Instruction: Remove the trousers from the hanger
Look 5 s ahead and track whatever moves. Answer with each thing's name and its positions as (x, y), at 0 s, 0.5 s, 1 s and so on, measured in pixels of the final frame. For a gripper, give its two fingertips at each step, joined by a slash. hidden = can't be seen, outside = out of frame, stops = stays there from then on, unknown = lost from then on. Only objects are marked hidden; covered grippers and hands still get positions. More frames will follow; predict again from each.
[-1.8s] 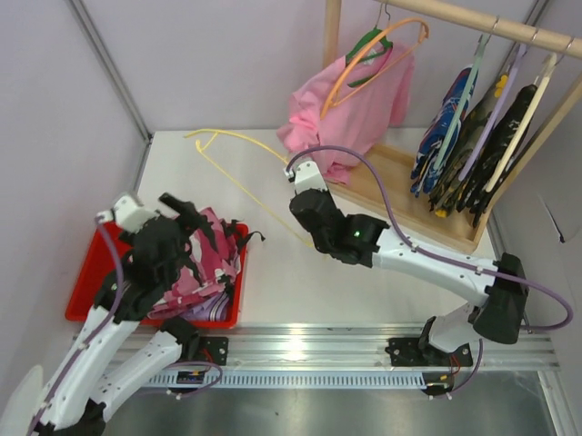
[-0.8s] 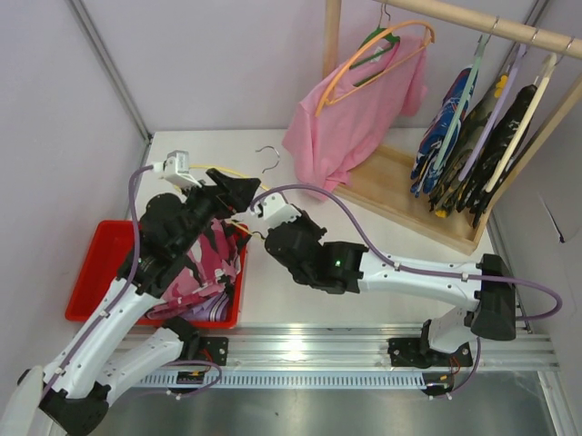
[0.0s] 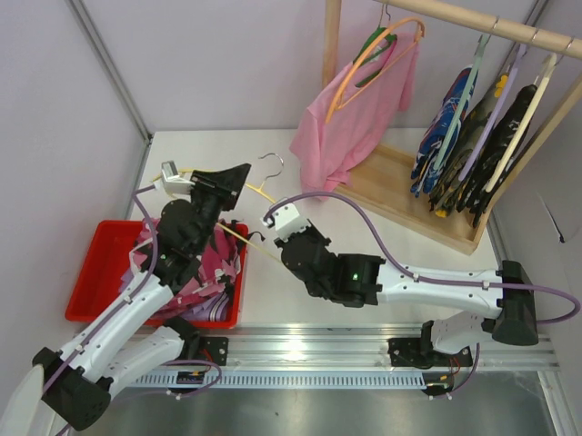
yellow hanger: (236, 209) (243, 208) (246, 205) (248, 201) (251, 199) (264, 195) (312, 205) (355, 229) (374, 255) (387, 266) (397, 225)
robot's left gripper: (246, 168)/(247, 165) (252, 164)/(252, 163) (263, 164)/(263, 164) (266, 164)/(266, 164) (267, 166)/(266, 166) (269, 165)/(267, 166) (244, 182)/(256, 184) (212, 200)/(234, 195) (204, 205)/(228, 199) (209, 213)/(232, 207) (212, 215)/(235, 208)
robot's right gripper: (299, 222)/(301, 221) (288, 227)/(303, 217) (283, 244)/(299, 227) (278, 234)/(290, 218) (271, 231)/(278, 219) (274, 219)/(275, 217) (316, 213)/(318, 213) (360, 226)/(363, 226) (362, 246)/(365, 246) (383, 262)/(386, 262) (389, 207)/(392, 207)

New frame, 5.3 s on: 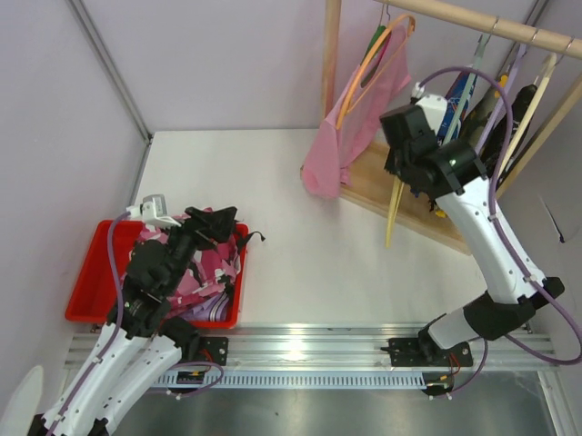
yellow hanger: (400, 177) (428, 114) (406, 81) (404, 67) (405, 61) (400, 63) (394, 64) (396, 62) (400, 64) (399, 67) (399, 69)
robot's left gripper: (211, 214)/(234, 207) (216, 211)/(241, 203) (213, 203)/(238, 193) (214, 202)/(240, 192) (212, 202)/(239, 191) (211, 205)/(238, 193) (205, 208)/(231, 197) (202, 223)/(227, 208) (165, 260)/(178, 230) (128, 292)/(132, 257) (129, 283)/(133, 252)
robot's right gripper: (400, 160)/(403, 161) (428, 94)/(431, 95) (407, 64)/(410, 65) (408, 46)/(411, 47) (410, 42)/(413, 43) (409, 41)/(420, 44) (373, 58)/(411, 62) (368, 92)/(414, 89) (285, 194)/(316, 173) (273, 236)/(298, 216) (273, 224)/(299, 207)

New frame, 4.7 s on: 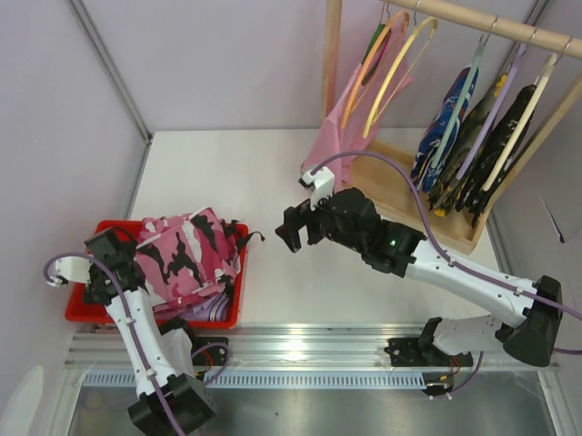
pink camouflage trousers: (189, 260) (189, 260) (187, 259) (179, 252) (177, 251) (176, 250) (176, 250) (176, 250) stops
robot's left gripper: (119, 288)/(122, 254) (133, 277)/(137, 251) (131, 259)/(131, 256) (124, 239)/(125, 237) (119, 229)/(126, 221) (128, 208)/(155, 190) (202, 239)/(233, 237) (198, 252)/(229, 249) (204, 255)/(227, 253) (214, 254)/(214, 254) (209, 256)/(226, 255)
robot's right gripper: (277, 230)/(302, 211) (269, 222)/(295, 205) (270, 215)/(297, 199) (271, 209)/(298, 194) (272, 209)/(300, 195) (284, 198)/(313, 188) (323, 206)/(354, 203) (338, 202)/(369, 202) (336, 203)/(366, 204) stops

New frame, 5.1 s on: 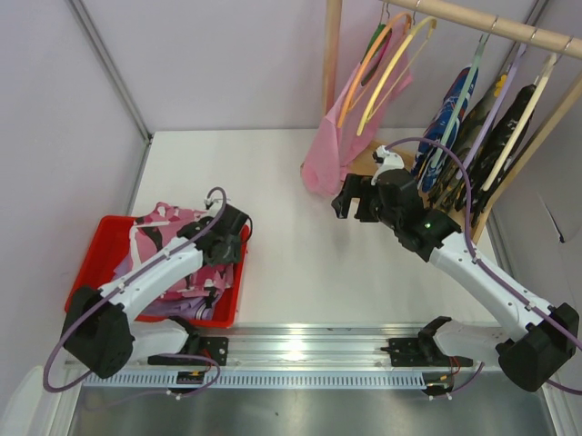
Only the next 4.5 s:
robot's left gripper: (207, 257)/(230, 256) (207, 252)/(231, 250) (213, 254)/(219, 253) (215, 254)/(220, 254) (213, 245)/(216, 245) (193, 234)/(228, 234) (162, 187)/(195, 177) (169, 221)/(198, 217) (188, 247)/(208, 237) (186, 249)/(206, 237)
robot's right gripper: (334, 202)/(364, 204) (341, 202)/(372, 204) (342, 202)/(373, 204) (342, 202)/(373, 204) (341, 201)/(372, 204) (338, 200)/(368, 201) (329, 176)/(360, 171) (368, 193)/(399, 193) (387, 232)/(412, 240) (390, 234)/(415, 243)

